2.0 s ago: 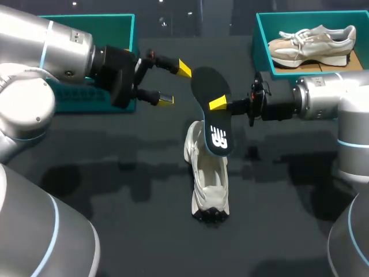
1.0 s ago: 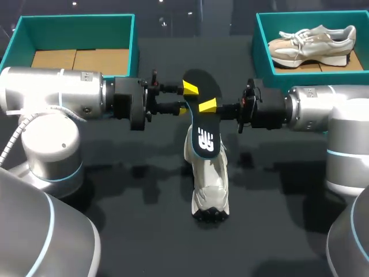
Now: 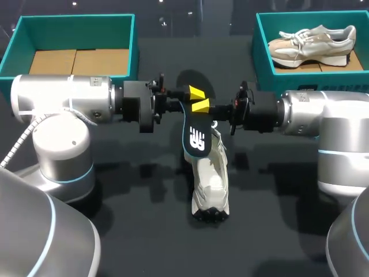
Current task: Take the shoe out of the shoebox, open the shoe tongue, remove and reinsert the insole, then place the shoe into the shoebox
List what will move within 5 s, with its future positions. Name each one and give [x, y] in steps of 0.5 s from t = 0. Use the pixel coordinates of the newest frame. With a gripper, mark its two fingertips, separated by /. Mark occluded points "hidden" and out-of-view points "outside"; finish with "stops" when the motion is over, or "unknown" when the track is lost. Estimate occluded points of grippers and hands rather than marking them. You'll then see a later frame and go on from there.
black insole: [196, 113] [196, 113] [186, 119] [189, 125] [184, 128] [185, 128] [191, 151] [197, 168] [202, 178] [203, 180] [205, 182]
robot's left gripper: [204, 98]/[203, 104] [204, 100]/[203, 102] [193, 106]/[193, 107] [198, 114]/[197, 116] [196, 118]/[195, 120] [196, 119]/[196, 121] [200, 143]/[200, 145] [206, 161]/[206, 163] [210, 172]/[209, 174] [211, 174]/[211, 176] [213, 177]/[212, 180]
robot's right gripper: [191, 110]/[191, 111] [195, 107]/[194, 112] [224, 97]/[221, 115] [229, 104]/[228, 118] [244, 126]/[246, 123] [244, 129]/[247, 118] [253, 157]/[257, 132] [252, 181]/[258, 154] [242, 192]/[248, 166] [239, 196]/[245, 168] [234, 199]/[236, 170]

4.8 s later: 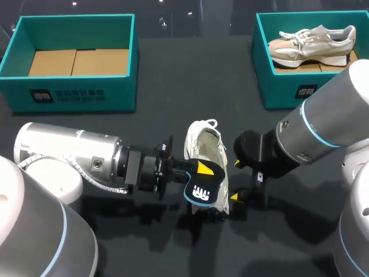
black insole: [205, 181] [205, 184] [206, 186] [211, 183] [215, 181] [216, 180] [216, 179] [214, 176] [212, 174] stops
robot's left gripper: [212, 176]/[212, 178] [213, 180]/[212, 182] [214, 181]/[214, 184] [219, 178]/[219, 181] [224, 180]/[223, 182] [225, 181]/[225, 183] [223, 178]/[223, 180] [221, 177]/[221, 179] [218, 174]/[217, 176] [217, 171]/[217, 173] [219, 168]/[218, 172]

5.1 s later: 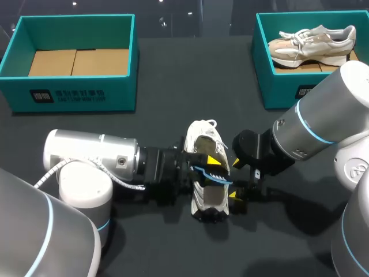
robot's left gripper: [219, 167]/[218, 174] [221, 167]/[219, 176] [222, 174]/[221, 176] [219, 173]/[219, 175] [221, 169]/[220, 176] [222, 169]/[220, 180] [219, 177]/[218, 179] [214, 173]/[213, 175] [218, 168]/[217, 175] [218, 174]/[217, 181] [216, 174]/[215, 176]

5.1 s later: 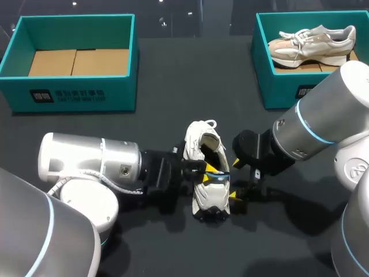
robot's left gripper: [215, 173]/[215, 175] [219, 171]/[217, 178] [220, 177]/[220, 179] [219, 175]/[219, 177] [220, 167]/[218, 178] [214, 170]/[210, 182] [199, 171]/[194, 183] [176, 179]/[175, 181] [156, 170]/[156, 170] [150, 161]/[150, 161] [180, 155]/[180, 155]
robot's right gripper: [232, 199]/[235, 171] [232, 199]/[235, 171] [232, 199]/[235, 171] [232, 199]/[235, 171] [232, 199]/[235, 171] [232, 199]/[235, 171] [243, 194]/[246, 167] [264, 192]/[264, 164] [269, 192]/[268, 164] [287, 183]/[288, 157] [304, 184]/[304, 157]

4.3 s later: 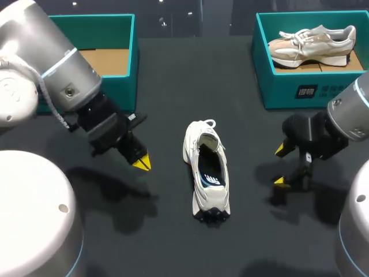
robot's left gripper: [149, 169]/[148, 169] [167, 157]/[167, 157] [196, 152]/[196, 152] [200, 166]/[199, 166] [204, 178]/[204, 178] [206, 184]/[206, 184] [203, 189]/[203, 189] [211, 188]/[211, 188] [201, 194]/[201, 194] [217, 192]/[217, 192] [211, 198]/[211, 198]
robot's right gripper: [277, 186]/[277, 160] [300, 183]/[301, 156] [305, 184]/[305, 158] stops

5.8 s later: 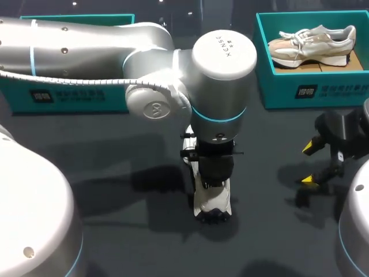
robot's left gripper: [209, 174]/[209, 174] [214, 169]/[206, 170] [222, 167]/[195, 169] [222, 162]/[193, 166] [211, 147]/[191, 150] [207, 130]/[194, 132] [209, 130]/[200, 131] [214, 158]/[206, 159] [218, 165]/[210, 166] [218, 171]/[210, 173] [218, 166]/[194, 176]

